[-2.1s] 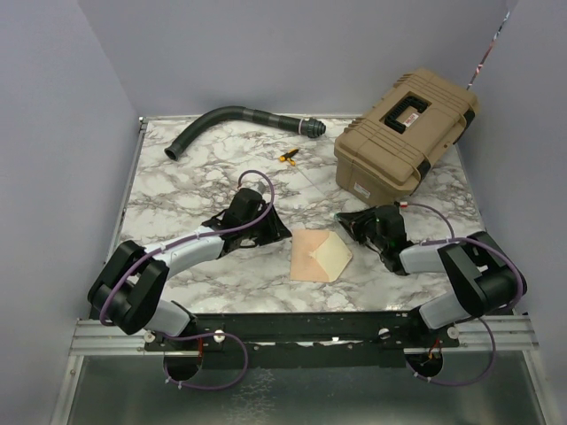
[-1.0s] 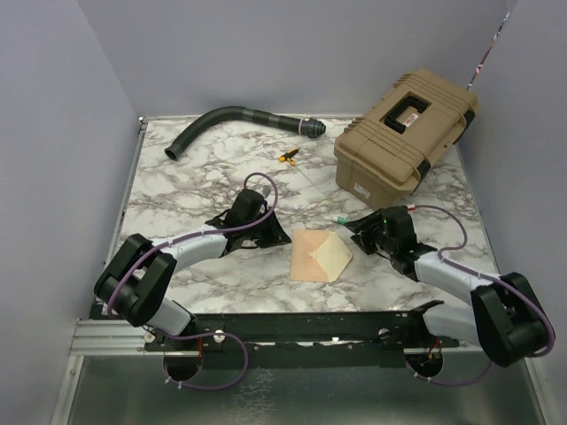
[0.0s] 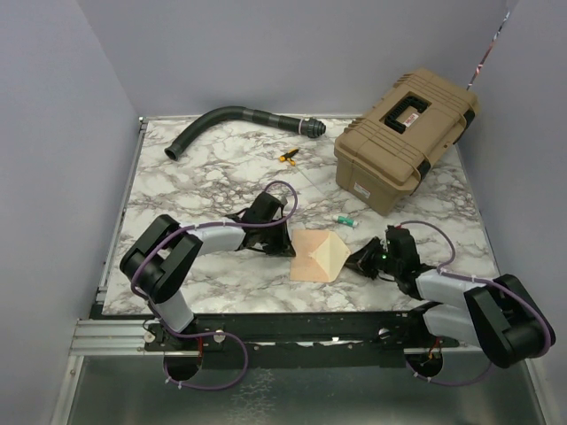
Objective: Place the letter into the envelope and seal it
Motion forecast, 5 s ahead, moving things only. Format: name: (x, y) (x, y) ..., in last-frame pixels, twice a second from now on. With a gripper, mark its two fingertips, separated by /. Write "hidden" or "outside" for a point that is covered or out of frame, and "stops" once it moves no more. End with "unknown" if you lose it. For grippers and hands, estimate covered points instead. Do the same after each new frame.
robot's right gripper: (341, 260)/(342, 261) (333, 250)/(334, 251) (329, 250)/(331, 251) (317, 250)/(321, 251) (312, 248)/(316, 248) (313, 250)/(318, 250) (312, 251)/(317, 251) (314, 252)/(317, 252) (316, 257)/(318, 257) (313, 255)/(314, 255) (312, 250)/(313, 250)

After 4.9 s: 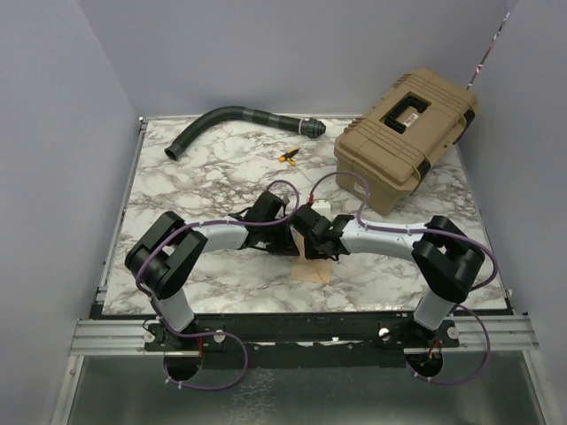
robot's left gripper: (299, 254)/(299, 254) (298, 254)/(298, 254) (299, 253)/(299, 253) (299, 253)/(299, 253) (300, 253)/(300, 253) (300, 254)/(300, 254) (300, 253)/(300, 253) (302, 251)/(302, 251) (302, 251)/(302, 251) (302, 239)/(305, 238) (273, 197)/(296, 192)
robot's right gripper: (312, 252)/(313, 252) (314, 248)/(316, 248) (319, 261)/(321, 261) (319, 259)/(322, 258) (318, 249)/(319, 249) (317, 243)/(319, 243) (317, 244)/(320, 244) (322, 248)/(323, 248) (331, 262)/(332, 261) (325, 236)/(330, 236) (340, 216)/(354, 213)

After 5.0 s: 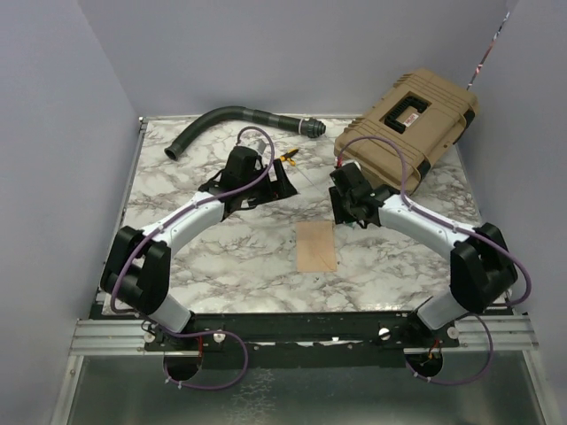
green and white glue stick: (346, 220) (346, 220) hidden hidden hidden (295, 173) (292, 172) (290, 172) (289, 162) (284, 156) (280, 143)
robot's left gripper: (273, 198)/(296, 192) (252, 191)/(278, 183) (250, 194)/(276, 186) (250, 193)/(275, 185) (267, 179)/(288, 176) (287, 163)/(296, 166) (294, 166)/(296, 167) (297, 169)/(298, 170) (294, 147)/(295, 147) (289, 146)/(291, 146) (282, 136)/(285, 136)
robot's right gripper: (339, 216)/(354, 213) (342, 220)/(353, 213) (344, 228)/(352, 223) (347, 227)/(348, 226) (321, 191)/(322, 191) (295, 176)/(295, 175) (290, 185)/(290, 184) (289, 184)/(290, 183) (291, 174)/(291, 174) (283, 173)/(283, 173) (277, 159)/(279, 157)

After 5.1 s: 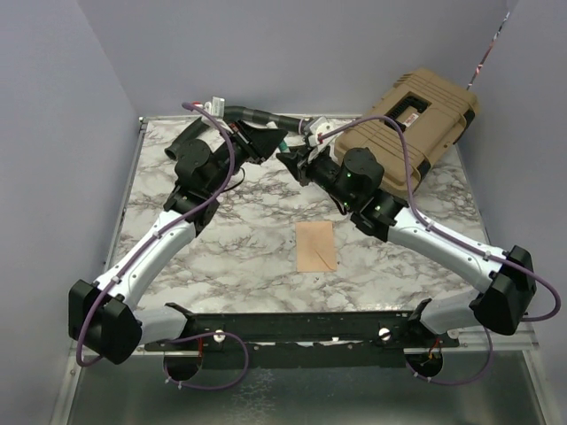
green and white glue stick: (279, 140) (292, 149) (292, 170) (288, 173) (285, 168) (276, 154) (258, 132) (263, 131) (274, 141) (276, 153) (275, 156)
robot's left gripper: (283, 130)/(286, 130) (301, 140)/(303, 142) (302, 161)/(303, 165) (300, 163)/(300, 165) (298, 164)/(298, 167) (289, 145)/(290, 147) (263, 117)/(266, 117) (276, 122)/(278, 121) (283, 133)/(284, 133) (284, 142)/(284, 144) (284, 147)/(284, 148)
robot's right gripper: (280, 151)/(283, 149) (282, 185)/(301, 158) (293, 204)/(301, 187) (280, 197)/(280, 192) (282, 196)/(282, 189) (275, 168)/(276, 167) (266, 131)/(269, 129) (260, 147)/(282, 135) (279, 178)/(291, 175) (273, 171)/(277, 168) (267, 171)/(268, 171)

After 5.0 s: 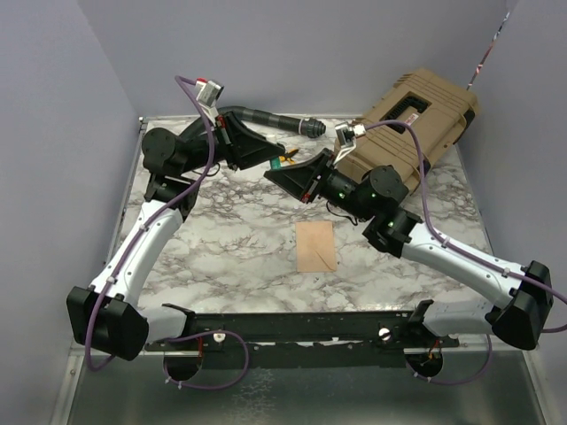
green and white glue stick: (275, 156) (261, 145) (252, 139) (256, 145) (253, 146) (250, 155) (247, 167) (243, 182) (239, 196) stops
robot's left gripper: (283, 147)/(283, 148) (267, 135)/(269, 137) (254, 129)/(257, 128) (260, 137)/(265, 138) (263, 145)/(269, 147) (262, 156)/(265, 157) (259, 165)/(262, 169) (255, 174)/(258, 178) (252, 195)/(255, 199) (253, 199)/(256, 202) (253, 200)/(256, 203)
robot's right gripper: (267, 171)/(268, 171) (261, 152)/(263, 150) (259, 142)/(262, 140) (256, 154)/(259, 152) (252, 166)/(254, 164) (249, 182)/(260, 173) (291, 194)/(306, 180) (285, 194)/(307, 190) (294, 197)/(309, 194) (292, 205)/(302, 202) (294, 206)/(300, 205)

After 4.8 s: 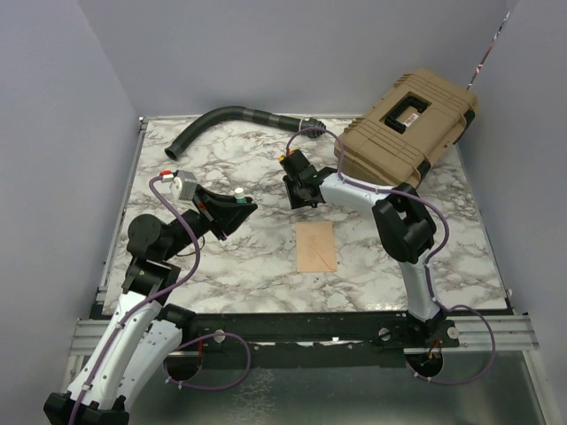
green and white glue stick: (240, 198) (241, 198) (250, 188) (263, 179) (268, 179) (268, 180) (269, 180) (278, 177) (283, 182) hidden hidden
small clear glue cap: hidden (291, 191) (293, 179) (285, 176) (277, 178) (275, 177) (275, 173) (281, 172) (288, 177) hidden hidden
robot's left gripper: (253, 199)/(256, 203) (253, 200)/(256, 203) (259, 191)/(262, 194) (273, 176)/(275, 181) (278, 181)/(280, 186) (279, 180)/(281, 185) (278, 180)/(281, 185) (286, 179)/(288, 184) (292, 182)/(294, 187) stops
robot's right gripper: (293, 205)/(300, 203) (297, 204)/(298, 204) (294, 169)/(296, 169) (289, 169)/(290, 168) (276, 174)/(278, 174) (274, 171)/(275, 171) (276, 166)/(277, 166) (279, 166)/(280, 166) (287, 170)/(289, 170) (288, 173)/(290, 172) (288, 177)/(289, 176)

